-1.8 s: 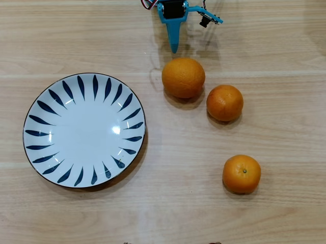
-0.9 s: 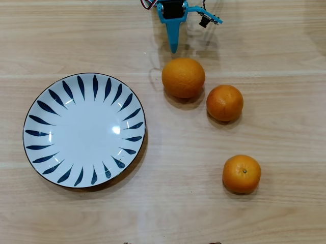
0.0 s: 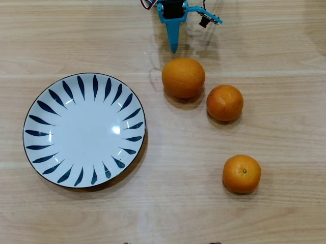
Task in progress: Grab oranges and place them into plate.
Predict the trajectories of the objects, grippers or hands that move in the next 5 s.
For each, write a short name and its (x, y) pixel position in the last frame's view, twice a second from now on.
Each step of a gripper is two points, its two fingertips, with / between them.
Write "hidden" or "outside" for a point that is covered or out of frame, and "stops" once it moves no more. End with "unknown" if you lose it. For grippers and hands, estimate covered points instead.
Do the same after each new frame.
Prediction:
large orange: (183, 78) (183, 78) (183, 78) (183, 78) (183, 78) (183, 78) (183, 78) (183, 78) (183, 79) (184, 80) (191, 83)
gripper: (174, 54)/(174, 54) (174, 54)/(174, 54) (176, 42)/(176, 42) (177, 32)/(177, 32) (176, 38)/(176, 38) (191, 48)/(191, 48) (200, 44)/(188, 60) (198, 53)/(181, 68) (198, 66)/(179, 80) (195, 63)/(174, 77) (192, 51)/(168, 66)

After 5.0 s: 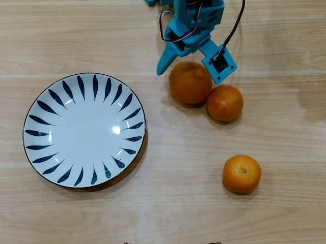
large orange: (191, 83) (185, 79) (184, 78) (183, 78) (183, 77) (183, 68) (161, 62) (120, 84) (103, 101) (114, 91) (119, 85)
gripper: (192, 51)/(168, 66) (201, 52)/(171, 65) (203, 65)/(172, 81) (198, 70)/(168, 86) (197, 71)/(174, 83) (200, 67)/(176, 80) (177, 57)/(151, 68) (126, 95)/(96, 104) (120, 101)/(91, 110) (130, 86)/(102, 94) (136, 82)/(109, 91)

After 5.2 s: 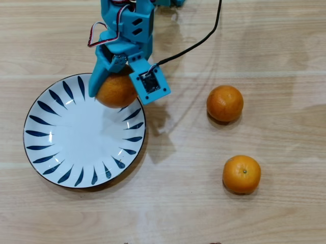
large orange: (117, 86) (70, 131) (59, 119) (66, 99) stops
small reddish orange: (225, 103) (225, 103) (225, 103) (225, 103) (225, 103) (225, 103) (225, 103) (218, 98) (206, 90) (136, 80) (115, 98)
gripper: (132, 87)/(100, 95) (131, 90)/(96, 98) (202, 80)/(202, 81) (234, 66)/(229, 71) (248, 73)/(218, 92) (251, 90)/(222, 106) (242, 104)/(212, 118) (237, 104)/(218, 112) (229, 94)/(211, 106) (138, 85)/(115, 89) (124, 108)/(104, 114)

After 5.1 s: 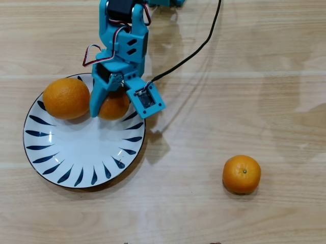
small reddish orange: (111, 101) (108, 108) stops
small orange with green stem: (241, 174) (241, 174) (241, 174) (241, 174) (241, 174) (241, 174) (241, 174) (241, 174) (243, 176) (245, 177) (210, 142)
gripper: (124, 108)/(103, 114) (126, 107)/(96, 115) (197, 87)/(197, 87) (237, 119)/(237, 119) (248, 158)/(246, 159) (270, 156)/(234, 167) (267, 174)/(234, 183) (261, 175)/(228, 183) (258, 181)/(232, 187) (258, 183)/(236, 189) (228, 141)/(206, 150)

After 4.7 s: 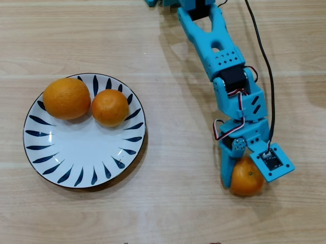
small orange with green stem: (246, 176) (187, 120) (143, 124) (104, 144) (65, 157) (61, 156) stops
gripper: (257, 177)/(236, 185) (197, 116)/(176, 124) (142, 116)/(122, 121) (101, 143)/(80, 148) (97, 138)/(60, 143) (125, 119)/(115, 123) (168, 68)/(168, 68) (175, 56)/(174, 58) (174, 45)/(174, 45) (174, 45)/(174, 45) unknown

